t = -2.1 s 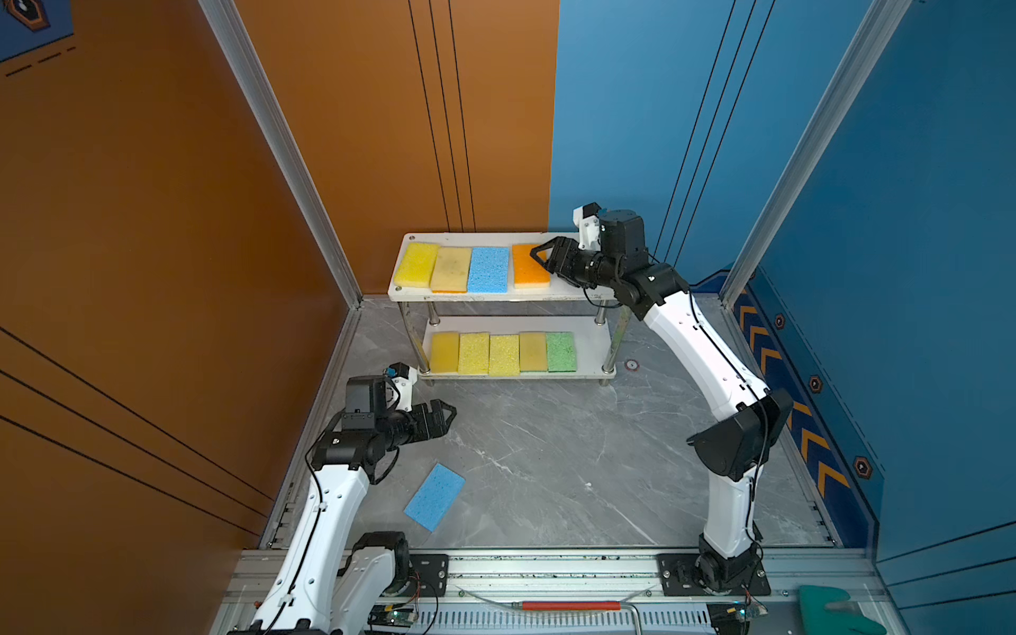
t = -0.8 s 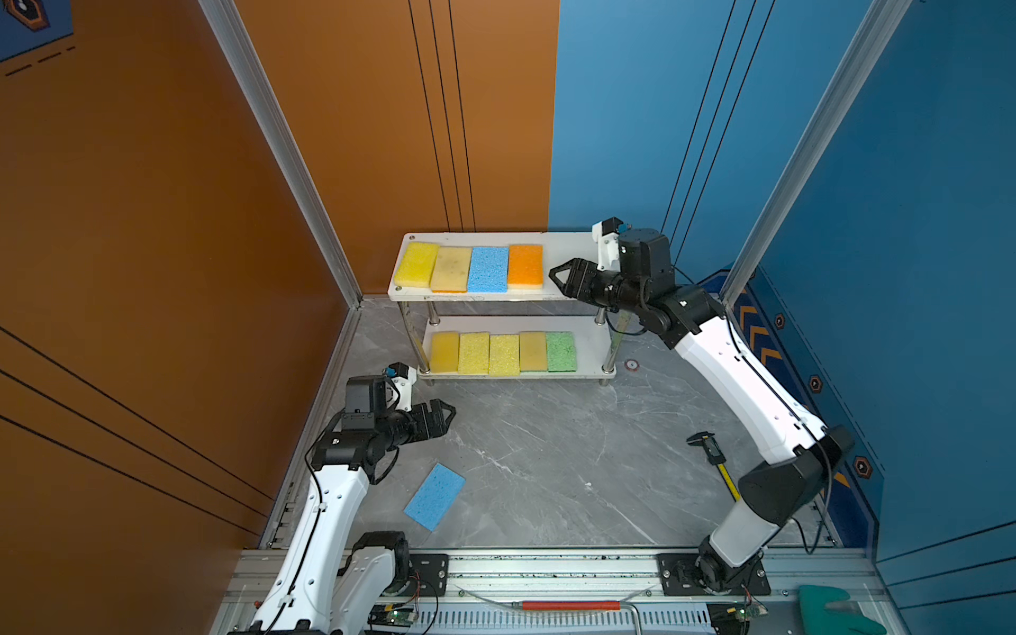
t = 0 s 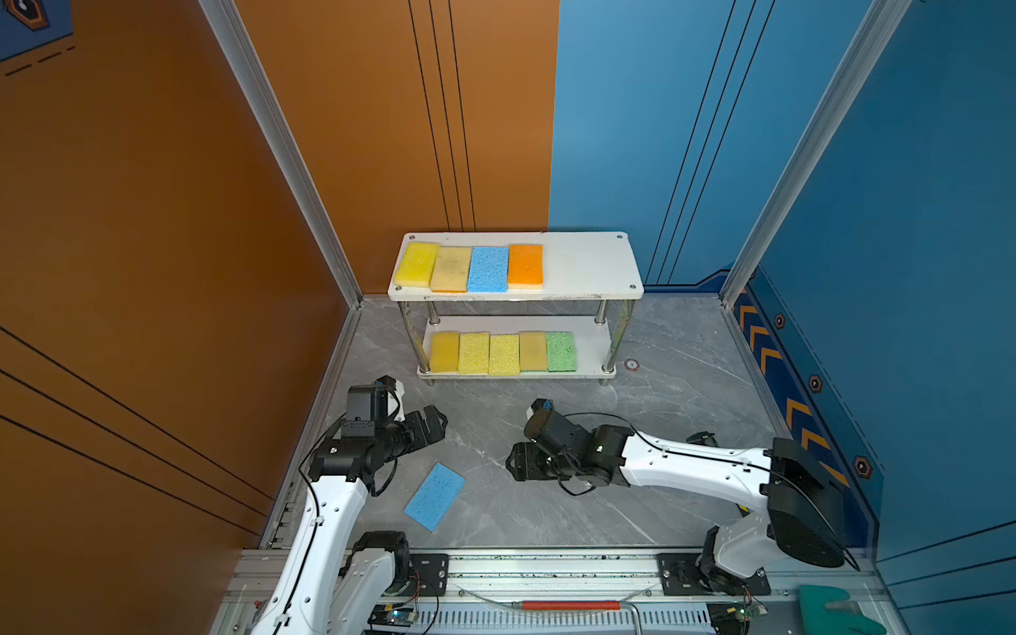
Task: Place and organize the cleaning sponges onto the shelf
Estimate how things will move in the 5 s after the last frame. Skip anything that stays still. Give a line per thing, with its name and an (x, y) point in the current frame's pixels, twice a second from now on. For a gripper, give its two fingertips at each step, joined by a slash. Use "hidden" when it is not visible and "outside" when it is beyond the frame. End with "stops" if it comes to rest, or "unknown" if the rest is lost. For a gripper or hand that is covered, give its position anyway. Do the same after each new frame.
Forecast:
blue sponge: (435, 497) (435, 497) (435, 497) (439, 494) (453, 482) (487, 455) (518, 429) (522, 428) (525, 423) (525, 418) (513, 398)
robot's left gripper: (408, 436)/(445, 420) (387, 434)/(426, 415) (387, 433)/(425, 414) (386, 432)/(425, 413) (388, 431)/(426, 413) (432, 425)/(462, 414) (489, 417)/(507, 416) (509, 416)/(520, 416) (517, 413)/(518, 413) (515, 407)/(516, 407) (501, 391)/(501, 391)
robot's right gripper: (507, 464)/(534, 464) (455, 479)/(476, 485) (444, 483)/(465, 491) (449, 490)/(456, 493) (464, 483)/(464, 483) (507, 444)/(507, 445) (539, 418)/(539, 418) (538, 416)/(539, 416) (542, 409)/(542, 409) (547, 393)/(567, 390) (575, 387)/(601, 381)

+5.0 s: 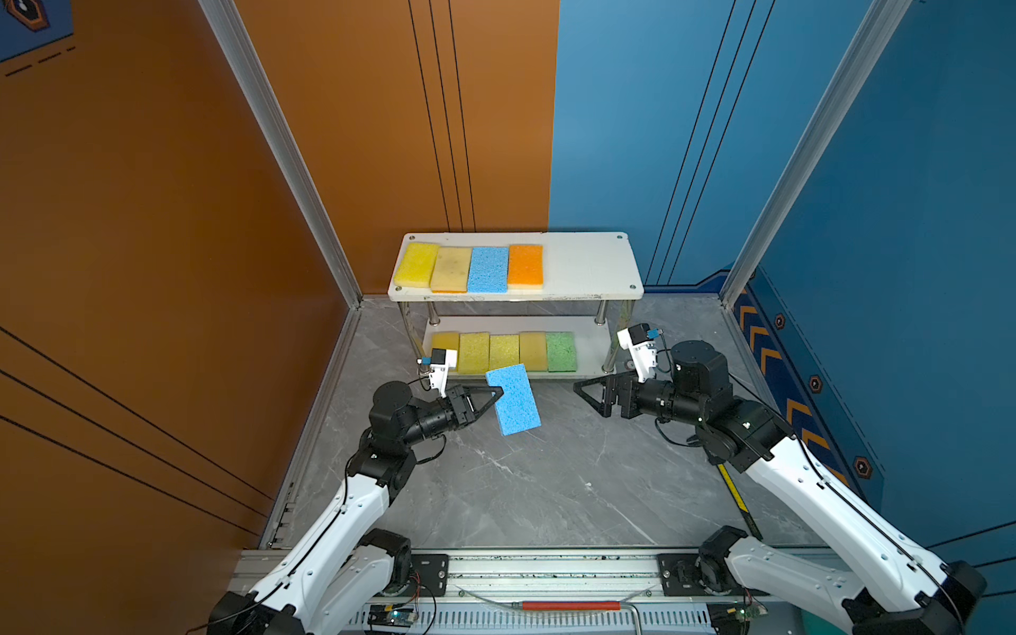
blue sponge: (513, 398) (495, 386) (494, 384) (500, 387) (505, 391) (506, 392) (506, 392) (517, 381) (548, 336) (580, 271) (580, 247)
robot's left gripper: (501, 391)/(501, 391) (483, 381)/(483, 381) (481, 380)/(481, 379) (488, 383)/(488, 383) (493, 386)/(493, 386) (494, 387)/(494, 386) (494, 387)/(495, 386) (495, 387)/(496, 385) (455, 369)/(474, 362) (418, 401)/(455, 397) (414, 416)/(454, 416)
robot's right gripper: (575, 387)/(601, 381) (552, 398)/(577, 394) (528, 417)/(549, 412) (525, 410)/(543, 407) (525, 404)/(540, 402) (523, 405)/(538, 404) (528, 403)/(535, 403) (533, 403)/(534, 403) (573, 354)/(574, 354) (613, 281)/(613, 281) (595, 263)/(595, 264)

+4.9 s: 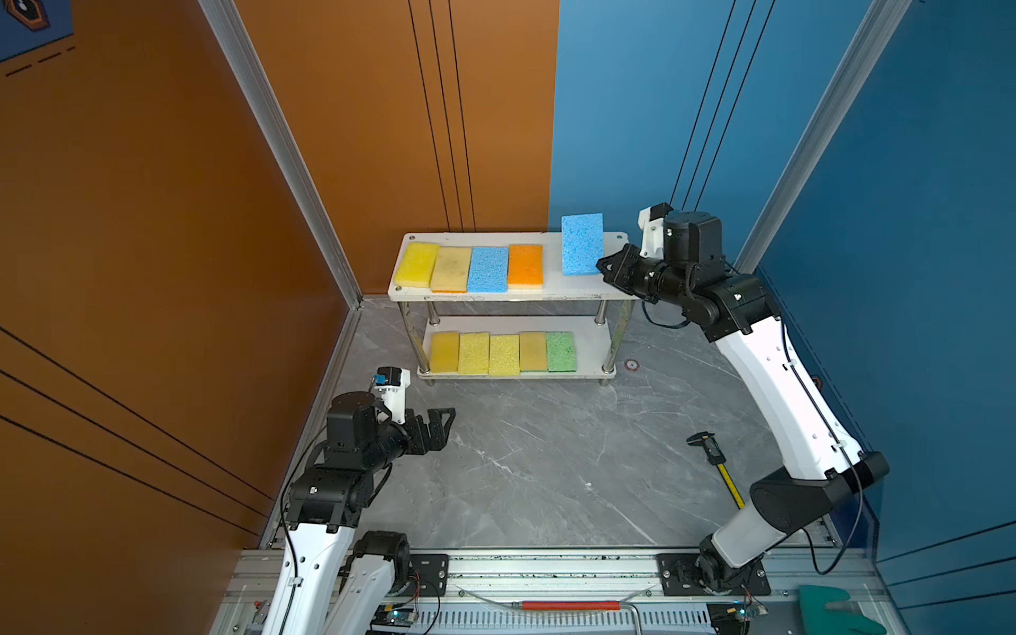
blue sponge: (583, 244) (568, 256) (567, 260) (565, 266) stops
robot's left gripper: (415, 413)/(454, 412) (413, 418)/(453, 418) (413, 419)/(453, 419) (413, 419)/(453, 419) (413, 419)/(453, 419) (413, 419)/(452, 419) (412, 419)/(452, 418) (407, 418)/(448, 417) (395, 408)/(435, 399) (390, 383)/(431, 373) (383, 376)/(424, 369)
robot's right gripper: (599, 263)/(600, 264) (585, 271)/(585, 271) (582, 274)/(583, 275) (579, 281)/(580, 282) (574, 277)/(584, 285) (566, 264)/(592, 283) (575, 261)/(605, 283) (621, 273)/(657, 288) (667, 320)/(712, 327) (667, 369)/(708, 374) (663, 370)/(703, 375)

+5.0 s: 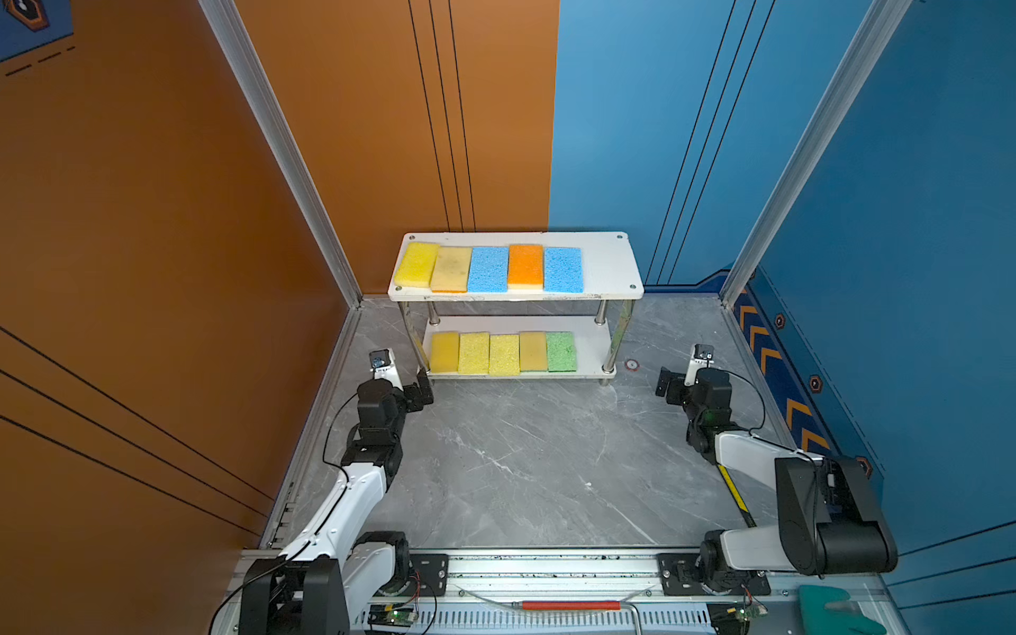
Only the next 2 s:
robot's left gripper: (382, 376)/(424, 370) (391, 382)/(430, 378) stops

